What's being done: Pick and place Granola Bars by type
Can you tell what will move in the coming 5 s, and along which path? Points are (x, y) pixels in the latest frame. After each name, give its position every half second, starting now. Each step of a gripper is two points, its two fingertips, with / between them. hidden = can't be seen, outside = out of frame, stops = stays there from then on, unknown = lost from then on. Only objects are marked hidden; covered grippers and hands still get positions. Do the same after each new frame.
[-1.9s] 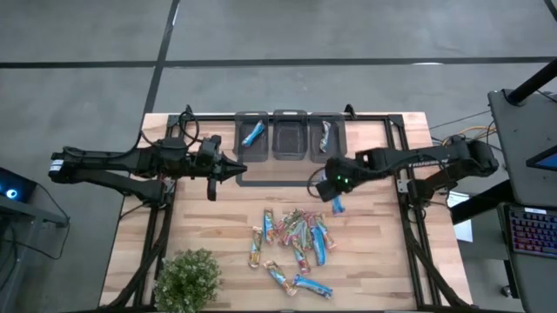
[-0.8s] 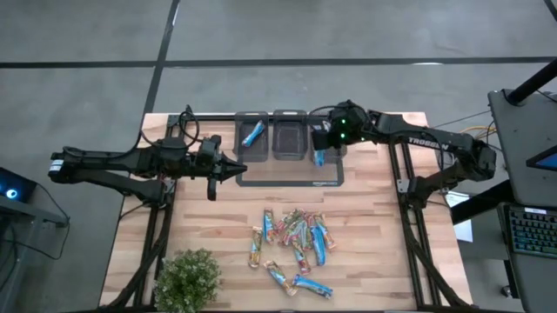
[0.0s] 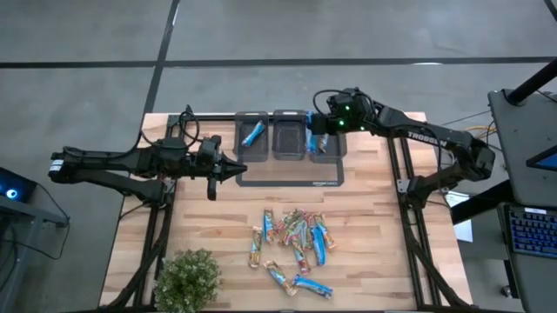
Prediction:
blue wrapped granola bar: (311, 131) (300, 113) (297, 121) (294, 128) (293, 132) (292, 136) stops
robot's right gripper: (307, 126)/(309, 126) (297, 109)/(299, 109) (290, 112)/(292, 112) (290, 124)/(292, 124) (290, 129)/(292, 130) (289, 129)/(294, 129) (290, 128)/(292, 128) (288, 127)/(288, 127) (294, 144)/(294, 144) (304, 173)/(304, 173) (314, 180)/(314, 180)

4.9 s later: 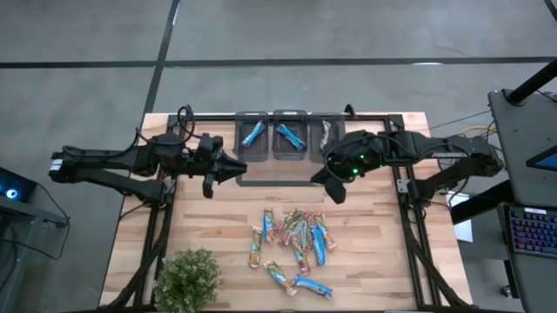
robot's left gripper: (248, 167)/(247, 170) (258, 168)/(258, 175) (263, 167)/(264, 176) (270, 173)/(271, 186) (274, 183)/(270, 196) (277, 190)/(270, 202) (274, 197)/(265, 205) (274, 205)/(264, 211) (272, 212)/(261, 217) stops
robot's right gripper: (312, 180)/(312, 180) (321, 179)/(321, 179) (322, 178)/(322, 178) (323, 179)/(323, 179) (336, 179)/(336, 179) stops

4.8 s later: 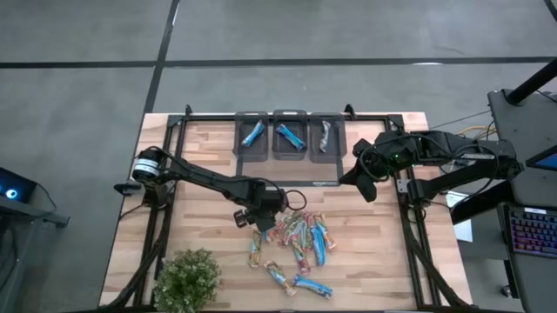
gold and blue granola bar: (269, 225) (269, 225) (269, 225) (269, 225) (269, 225) (269, 225) (271, 222) (273, 217) hidden (294, 169) (300, 142)
robot's left gripper: (272, 215)/(262, 219) (271, 215)/(261, 220) (274, 215)/(264, 220) (274, 216)/(264, 220) (271, 216)/(265, 219) (270, 216)/(264, 219) (272, 216)/(267, 219) (281, 206)/(277, 209) (288, 184)/(285, 188) (294, 157)/(291, 161) (294, 133)/(293, 138)
robot's right gripper: (339, 182)/(339, 182) (339, 182)/(339, 182) (339, 182)/(339, 182) (339, 182)/(339, 182) (339, 182)/(339, 182) (339, 180)/(339, 180) (339, 180)/(339, 180) (339, 180)/(339, 180) (339, 180)/(339, 180) (349, 168)/(349, 168) (358, 160)/(358, 160)

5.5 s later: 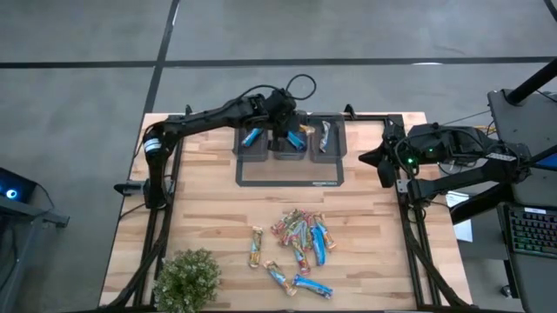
gold and blue granola bar: (297, 126) (311, 116) (321, 106) (327, 107) (327, 117) (323, 125) (321, 131) (319, 136) (317, 140) stops
robot's left gripper: (291, 122)/(290, 127) (311, 113)/(312, 118) (320, 109)/(322, 111) (325, 114)/(328, 114) (324, 123)/(327, 122) (320, 131)/(323, 129) (319, 134)/(323, 132) (318, 135)/(321, 134) (317, 136)/(323, 133) (319, 140)/(325, 137) (323, 136)/(324, 136)

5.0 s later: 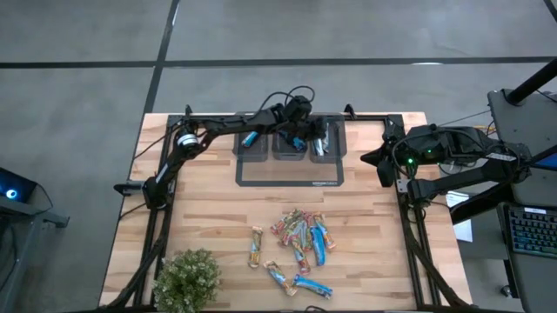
robot's left gripper: (323, 136)/(324, 136) (324, 131)/(324, 131) (328, 137)/(328, 137) (325, 161)/(325, 161) (315, 189)/(315, 189) (310, 195)/(310, 195) (273, 180)/(273, 180) (262, 178)/(262, 178) stops
robot's right gripper: (360, 158)/(360, 158) (360, 159)/(360, 159) (360, 159)/(360, 159) (360, 159)/(360, 159) (355, 162)/(355, 162) (353, 168)/(353, 168) (349, 171)/(349, 171) (341, 181)/(341, 181) (335, 196)/(335, 196) (330, 207)/(330, 207) (330, 212)/(330, 212)

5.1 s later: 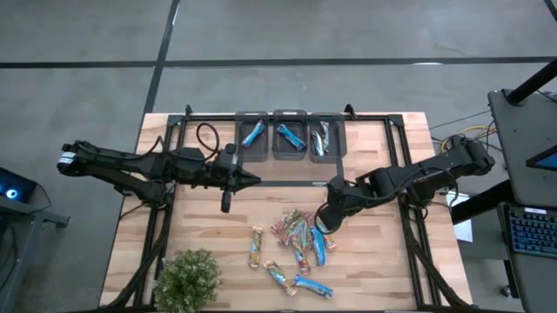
robot's right gripper: (330, 213)/(330, 213) (323, 223)/(329, 219) (322, 224)/(330, 221) (320, 225)/(327, 222) (317, 226)/(324, 223) (321, 222)/(329, 219) (318, 225)/(326, 223) (316, 231)/(325, 228) (315, 221)/(327, 217) stops

